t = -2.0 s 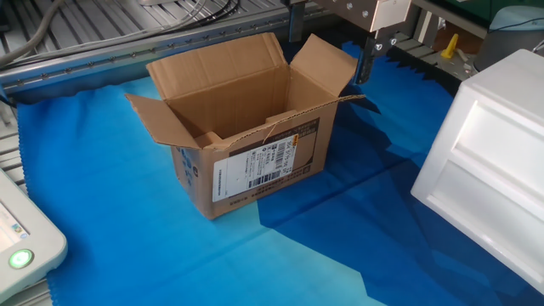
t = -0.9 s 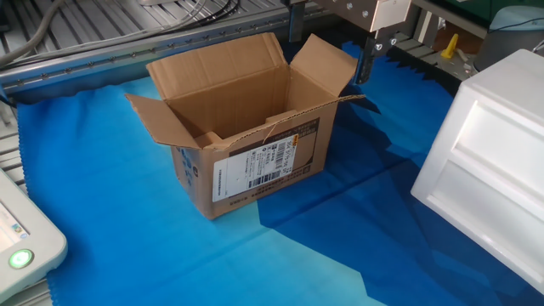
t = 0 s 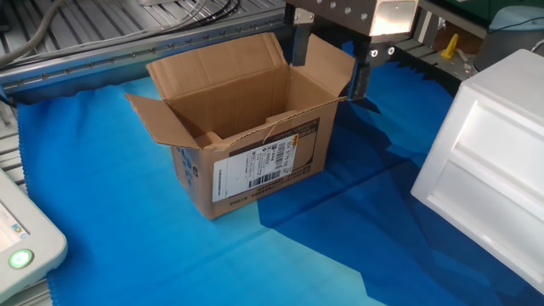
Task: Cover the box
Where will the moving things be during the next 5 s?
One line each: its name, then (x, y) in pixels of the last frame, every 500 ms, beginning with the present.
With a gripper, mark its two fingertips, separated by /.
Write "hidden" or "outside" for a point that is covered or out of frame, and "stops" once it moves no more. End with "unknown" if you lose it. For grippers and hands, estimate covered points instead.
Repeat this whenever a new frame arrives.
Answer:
robot gripper: (298, 65)/(357, 99) (302, 68)/(351, 98) (298, 66)/(320, 80) (293, 63)/(305, 70) (288, 59)/(295, 63) (283, 60)/(290, 64) (283, 61)/(290, 65) (307, 65)/(314, 68) (309, 65)/(316, 68) (278, 66)/(282, 69) (225, 68)/(228, 71)

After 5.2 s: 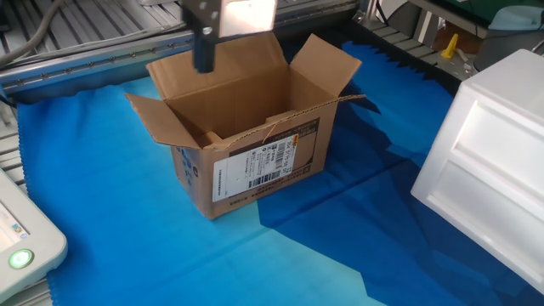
robot gripper: (201, 69)/(205, 72) (190, 73)/(194, 76) (183, 70)/(186, 74) (160, 72)/(162, 75) (78, 83)/(79, 87) (58, 102)/(58, 105) (65, 106)/(65, 109) (78, 113)/(80, 116) (109, 120)/(112, 123) (131, 120)/(134, 124) (111, 127)/(113, 131)

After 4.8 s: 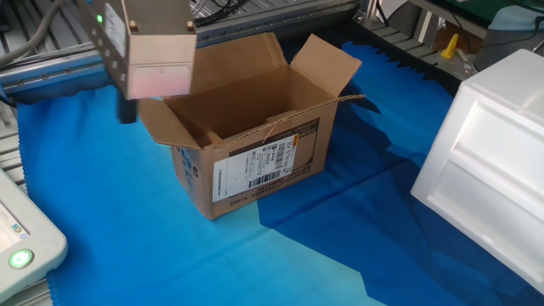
robot gripper: (126, 119)/(128, 123) (89, 139)/(91, 143) (99, 139)/(103, 143) (118, 132)/(122, 135) (136, 129)/(141, 132) (164, 121)/(169, 124) (194, 112)/(199, 115) (201, 113)/(206, 117) (204, 119)/(209, 123) (197, 131)/(202, 135) (190, 139)/(195, 143)

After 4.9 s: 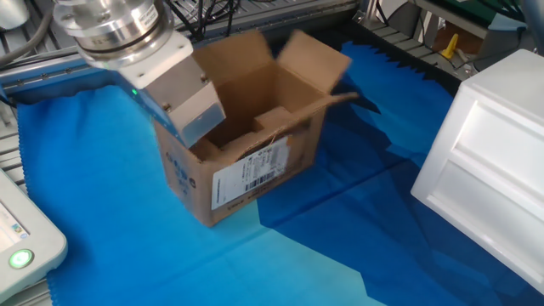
robot gripper: (191, 139)/(196, 143) (187, 142)/(192, 146) (190, 141)/(195, 145) (196, 127)/(201, 131) (223, 83)/(228, 86) (218, 80)/(224, 83) (219, 76)/(225, 79) (220, 71)/(227, 75) (221, 69)/(228, 72) (251, 45)/(257, 48) (288, 19)/(294, 22)

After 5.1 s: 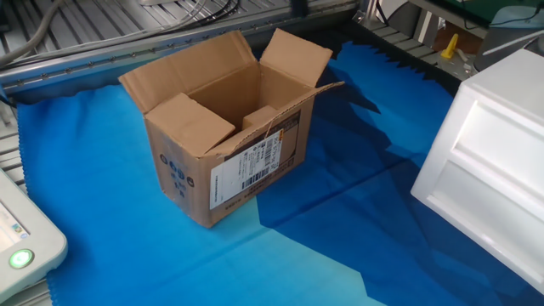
brown cardboard box: (230, 124) (229, 125) (224, 128) (217, 133) (217, 133) (217, 133) (217, 133) (217, 133) (217, 134) (217, 135) (222, 132)
robot gripper: (296, 14)/(302, 17) (298, 20)/(304, 23) (276, 47)/(283, 50) (258, 50)/(265, 54) (237, 72)/(243, 75) (240, 68)/(246, 71) (274, 37)/(281, 40) (275, 56)/(282, 60) (261, 76)/(267, 79) (246, 95)/(252, 99) (259, 92)/(266, 96)

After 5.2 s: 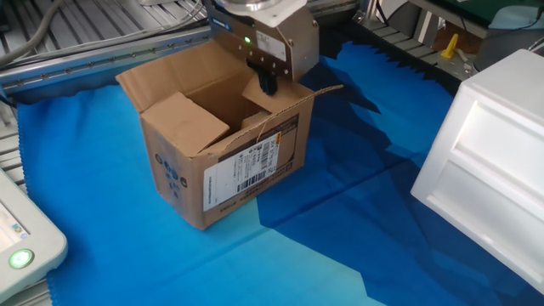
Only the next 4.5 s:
robot gripper: (264, 91)/(271, 94) (264, 94)/(271, 98) (259, 95)/(266, 98) (230, 90)/(236, 94) (191, 102)/(197, 105) (166, 127)/(173, 131) (164, 136)/(171, 140) (172, 131)/(179, 135) (172, 133)/(179, 138) (171, 136)/(178, 140)

